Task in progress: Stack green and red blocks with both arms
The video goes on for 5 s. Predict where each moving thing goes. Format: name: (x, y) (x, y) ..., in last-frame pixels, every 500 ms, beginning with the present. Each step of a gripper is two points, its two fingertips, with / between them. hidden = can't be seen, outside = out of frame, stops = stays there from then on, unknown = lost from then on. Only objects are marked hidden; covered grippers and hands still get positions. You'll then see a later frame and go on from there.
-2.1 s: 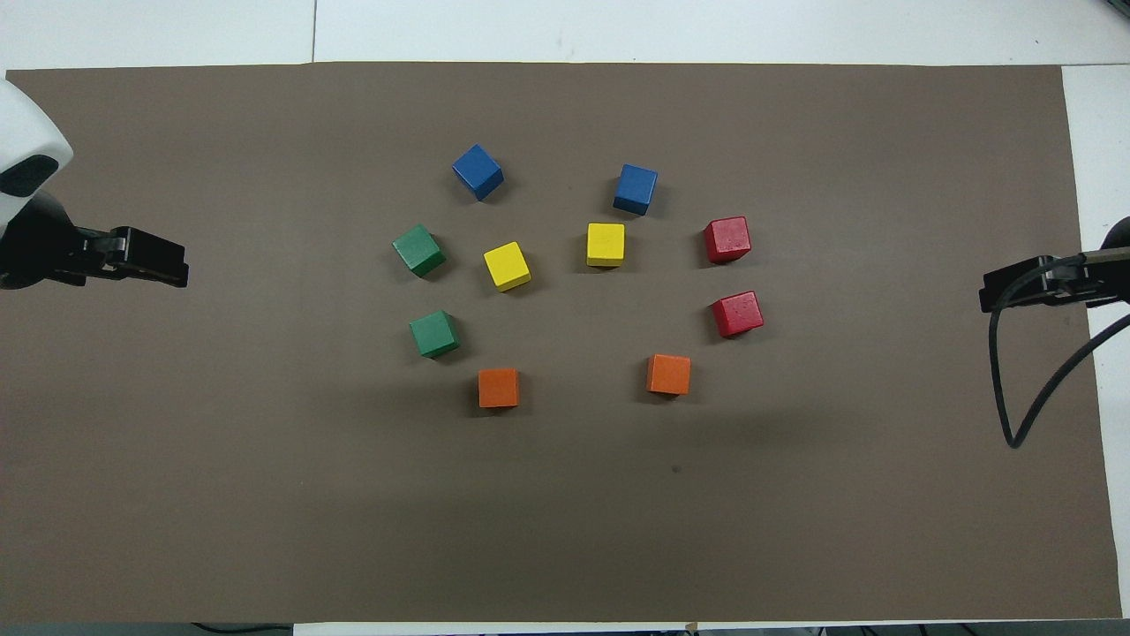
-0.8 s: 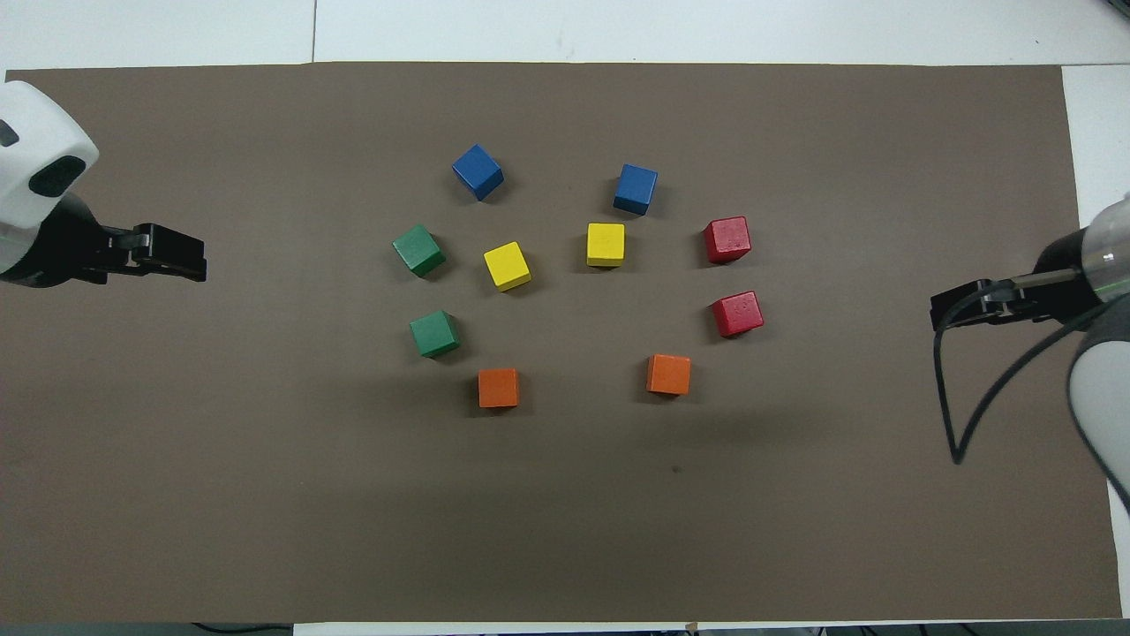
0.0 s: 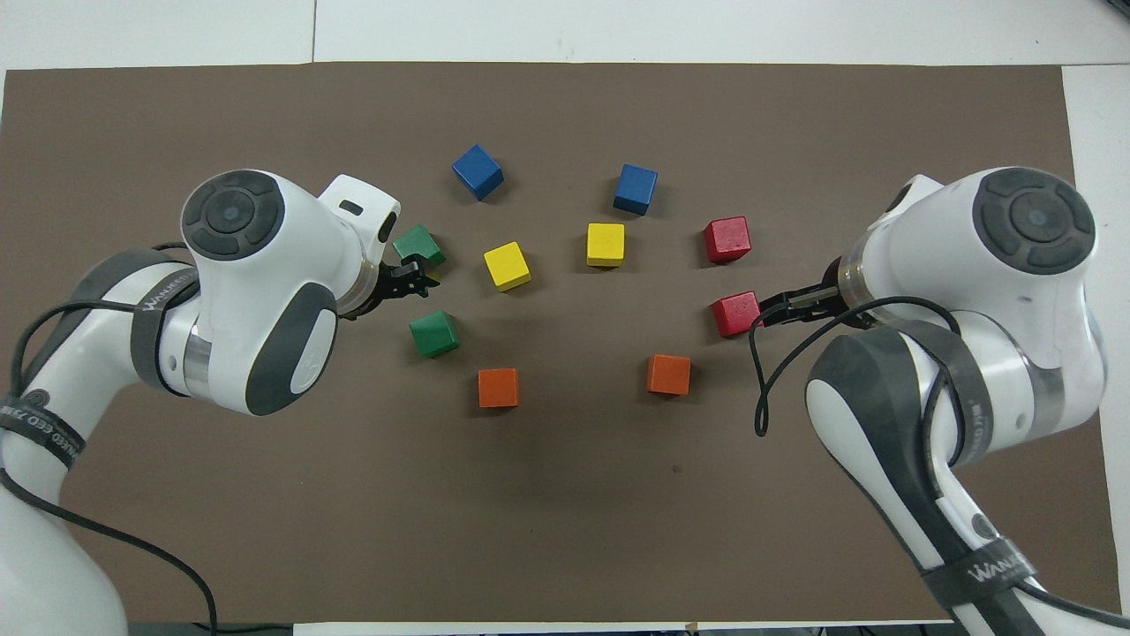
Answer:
green block: (434, 334) (434, 334) (434, 334) (419, 331) (328, 310) (211, 280) (202, 272) (211, 274) (219, 275) stops
red block: (736, 314) (736, 314) (736, 314) (736, 314) (736, 314) (736, 314) (752, 307) (816, 275) (894, 263) stops
robot's left gripper: (418, 286)/(352, 308) (452, 302)/(392, 324) (460, 311)/(404, 336) (454, 324)/(416, 341) (329, 288)/(292, 297) (233, 276)/(195, 278) (219, 269)/(182, 269) (225, 269)/(189, 270) (233, 273)/(198, 275) (237, 260)/(179, 264) (309, 214)/(246, 237)
robot's right gripper: (853, 299)/(780, 313) (817, 298)/(748, 313) (797, 295)/(733, 310) (781, 295)/(719, 310) (777, 299)/(716, 312) (771, 301)/(710, 312) (756, 306)/(720, 312) (811, 273)/(774, 277) (920, 256)/(881, 258) stops

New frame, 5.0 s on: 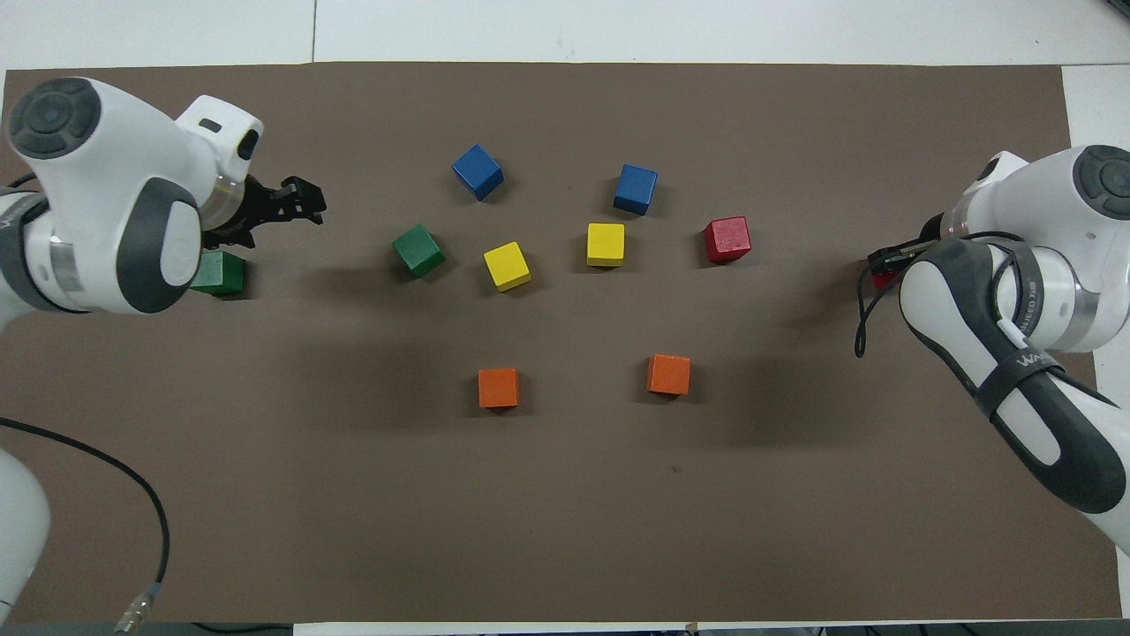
green block: (418, 251) (418, 251) (419, 251) (420, 254) (412, 253) (324, 246) (190, 258) stops
robot's left gripper: (310, 214)/(247, 237) (420, 213)/(365, 248) (434, 217)/(383, 254) (441, 230)/(390, 264) (433, 240)/(400, 262) (344, 227)/(307, 242) (198, 254)/(157, 256) (210, 261)/(171, 261) stops
robot's right gripper: (914, 259)/(879, 266) (910, 261)/(875, 268) (908, 263)/(873, 270) (907, 264)/(872, 271) (923, 260)/(863, 271) (897, 236)/(834, 249) (804, 235)/(739, 249) (776, 229)/(714, 243) (766, 228)/(706, 240) (762, 232)/(702, 243) (750, 238)/(708, 245)

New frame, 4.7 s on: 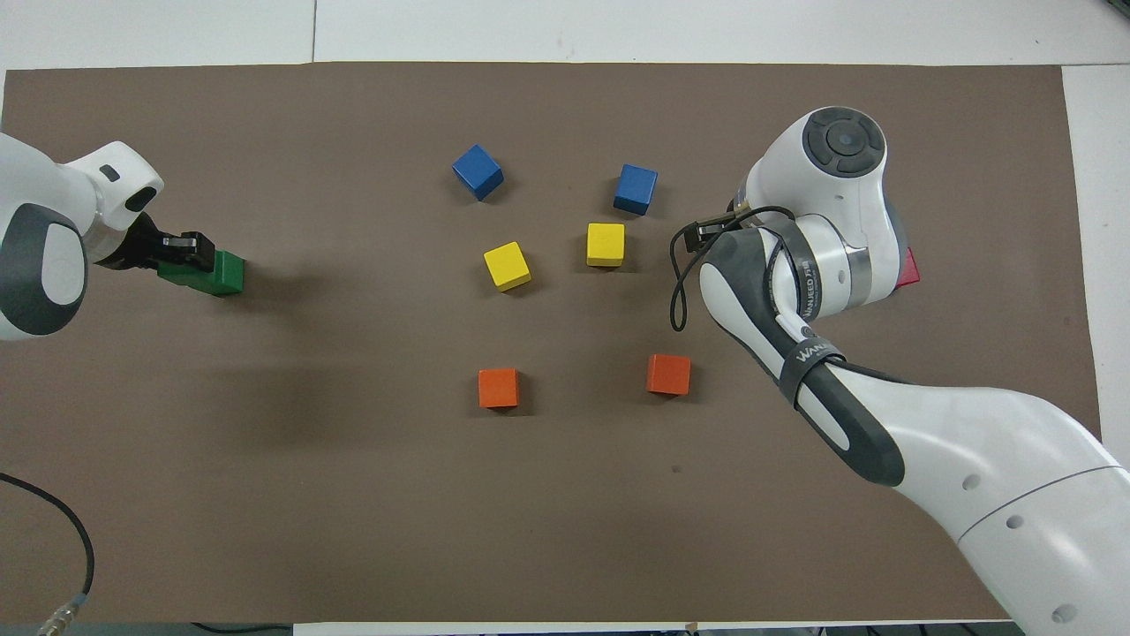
red block: (727, 238) (732, 238) (833, 218) (878, 222) (894, 237) (909, 251) (906, 251) (909, 254) stops
robot's left gripper: (205, 262)/(167, 263) (206, 261)/(168, 262) (227, 273)/(165, 275) (201, 263)/(132, 265) (123, 291)/(35, 294) (104, 310)/(9, 313) (122, 317)/(27, 318) (117, 315)/(23, 317) (119, 318)/(25, 320) (104, 318)/(9, 323) (107, 309)/(12, 314)
robot's right gripper: (758, 235)/(703, 244) (748, 240)/(714, 245) (840, 211)/(801, 218) (943, 225)/(903, 235) (942, 248)/(905, 259) (932, 251)/(896, 263) (929, 252)/(893, 263) (937, 254)/(901, 263) (931, 264)/(895, 273) stops

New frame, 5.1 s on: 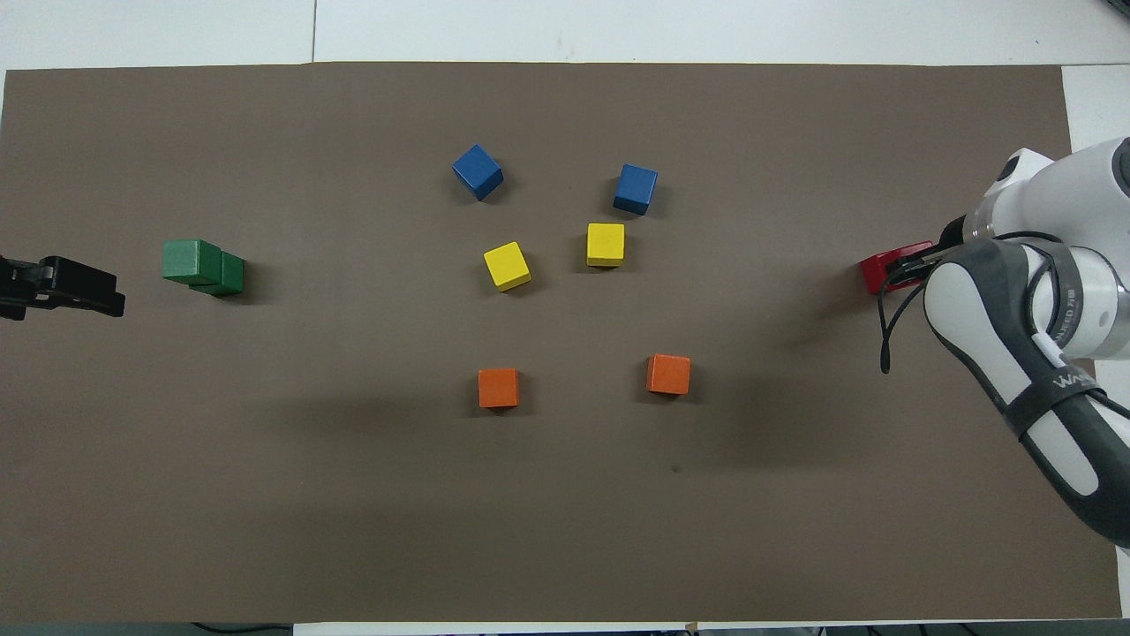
robot's right gripper: (931, 266)/(895, 275) (932, 265)/(896, 274) (931, 265)/(895, 273) (934, 264)/(892, 275) (949, 257)/(886, 273) (962, 238)/(892, 255) (1033, 260)/(946, 279) (1071, 267)/(979, 284) (1080, 268)/(986, 287) (1076, 274)/(982, 289) (1083, 297)/(990, 310)

